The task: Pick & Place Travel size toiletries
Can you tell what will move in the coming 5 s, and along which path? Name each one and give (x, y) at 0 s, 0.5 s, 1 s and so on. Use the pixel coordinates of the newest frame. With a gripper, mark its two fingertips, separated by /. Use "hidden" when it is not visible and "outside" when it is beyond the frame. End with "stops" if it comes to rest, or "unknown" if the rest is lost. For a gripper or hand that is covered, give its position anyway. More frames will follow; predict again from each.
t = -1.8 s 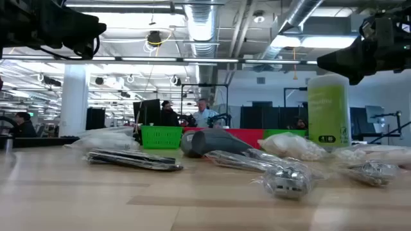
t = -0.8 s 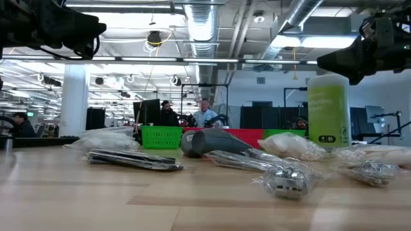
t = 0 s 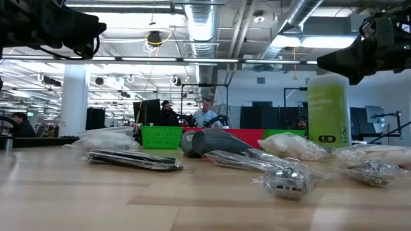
clear bag of cotton swabs: (292, 146) (292, 146) (292, 146) (292, 146) (295, 146) (298, 146) (299, 146) (299, 146) (296, 145) (288, 141) (281, 137)
robot's left gripper: (106, 27)/(100, 22) (106, 25)/(100, 19) (109, 35)/(103, 30) (112, 36)/(107, 31) stops
robot's right gripper: (317, 61)/(317, 64) (319, 42)/(318, 46) (308, 48)/(306, 53) (286, 114)/(287, 117) (263, 139)/(267, 144) (265, 134)/(267, 141) (277, 137)/(278, 145) (278, 136)/(279, 145) (279, 139)/(280, 147) (280, 161)/(281, 164) (267, 130)/(267, 130)

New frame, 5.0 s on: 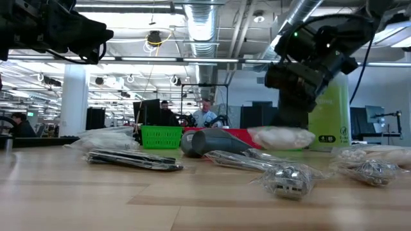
clear bag of cotton swabs: (281, 137) (258, 109) (244, 99) (241, 113) (239, 122) (238, 127) (239, 129) stops
robot's left gripper: (113, 34)/(107, 29) (113, 34)/(107, 29) (113, 34)/(107, 29) (113, 34)/(107, 29) (113, 34)/(107, 29) (113, 34)/(107, 29) (113, 34)/(107, 29) (113, 34)/(107, 29) (113, 33)/(107, 28) (117, 65)/(113, 61) (120, 109)/(117, 107)
robot's right gripper: (267, 130)/(267, 130) (239, 83)/(239, 83) (241, 89)/(241, 89) (238, 103)/(238, 103) (234, 113)/(234, 113) (232, 118)/(232, 118) (232, 120)/(233, 118) (231, 118)/(232, 113) (230, 99)/(234, 93) (231, 75)/(234, 74) (236, 79)/(239, 79)

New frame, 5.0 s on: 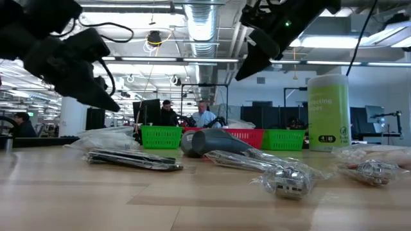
white Vanity Pack pouch: (107, 136) (107, 136) (107, 136) (121, 116) (136, 97) (150, 79) (164, 68) (173, 59) (180, 58) (180, 58) (186, 58)
robot's left gripper: (120, 109)/(117, 107) (113, 112)/(110, 111) (104, 126)/(101, 127) (101, 138)/(100, 139) (112, 111)/(112, 111) (142, 54)/(142, 54) (156, 49)/(156, 49) (162, 42)/(162, 42) (170, 36)/(170, 36) (170, 37)/(170, 37) (168, 35)/(168, 35)
robot's right gripper: (236, 79)/(239, 79) (237, 81)/(240, 80) (236, 80)/(239, 80) (236, 80)/(239, 80) (234, 78)/(237, 78) (213, 51)/(215, 54) (192, 50)/(195, 55) (187, 38)/(190, 46) (186, 34)/(188, 40) (188, 40)/(188, 41) (190, 42)/(190, 42)

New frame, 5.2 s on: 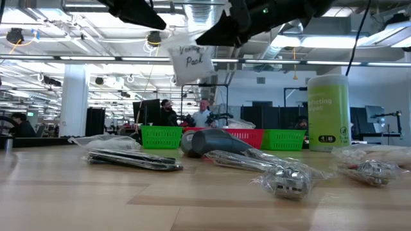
white Vanity Pack pouch: (189, 58) (215, 81) (227, 99) (234, 112) (232, 119) (236, 123) stops
robot's left gripper: (164, 28)/(164, 27) (151, 46)/(151, 44) (149, 51)/(150, 49) (152, 47)/(152, 45) (152, 47)/(153, 44) stops
robot's right gripper: (197, 42)/(197, 42) (217, 68)/(217, 68) (232, 86)/(232, 86) (234, 104)/(234, 104) (236, 116)/(236, 116) (243, 121)/(243, 121) (241, 117)/(247, 119) (236, 95)/(243, 98) (222, 74)/(224, 77) (208, 103)/(208, 105) (207, 114)/(206, 115)

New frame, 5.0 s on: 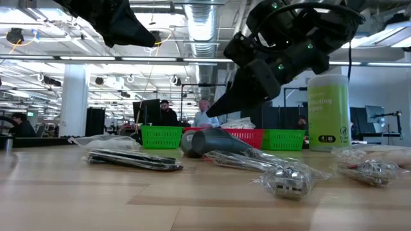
gray toiletry bottle: (223, 142) (223, 142) (223, 142) (224, 143) (229, 143) (230, 136) (233, 106) (242, 99) (254, 105) (265, 112) (275, 120)
robot's right gripper: (207, 114)/(206, 115) (219, 122)/(212, 123) (220, 123)/(212, 124) (222, 141)/(213, 140) (214, 172)/(207, 168) (209, 162)/(203, 159) (209, 105)/(208, 106) (222, 105)/(227, 106) (235, 106)/(241, 107) (254, 103)/(263, 104) (257, 123)/(267, 124)

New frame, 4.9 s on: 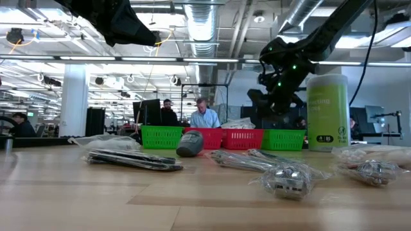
gray toiletry bottle: (274, 118) (279, 126) (281, 135) (283, 141) stops
robot's left gripper: (154, 43)/(155, 40) (154, 43)/(155, 40) (154, 43)/(155, 40) (154, 43)/(155, 40) (154, 43)/(155, 40) (154, 43)/(155, 41) (150, 53)/(151, 51) stops
robot's right gripper: (256, 120)/(266, 121) (259, 127)/(270, 127) (251, 121)/(263, 122) (215, 103)/(224, 108) (207, 94)/(214, 103) (205, 100)/(203, 99) (204, 109)/(193, 104) (198, 108)/(181, 101) (201, 118)/(182, 110) (197, 124)/(178, 115) (199, 147)/(180, 138)

